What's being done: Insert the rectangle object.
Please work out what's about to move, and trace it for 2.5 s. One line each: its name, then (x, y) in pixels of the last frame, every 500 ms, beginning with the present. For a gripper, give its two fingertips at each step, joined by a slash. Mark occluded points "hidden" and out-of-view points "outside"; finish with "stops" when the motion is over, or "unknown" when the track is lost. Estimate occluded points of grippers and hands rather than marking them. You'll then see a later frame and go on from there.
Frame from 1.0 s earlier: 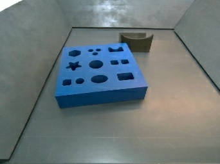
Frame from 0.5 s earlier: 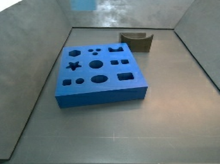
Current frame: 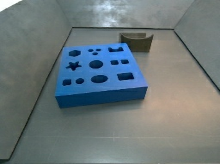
light blue rectangular block: hidden (111, 0) (135, 19) (136, 45) (133, 55) (132, 59)
gripper: outside outside (144, 16)/(126, 16) (142, 50)/(127, 51) (143, 58)/(128, 59) (133, 58)/(119, 59)

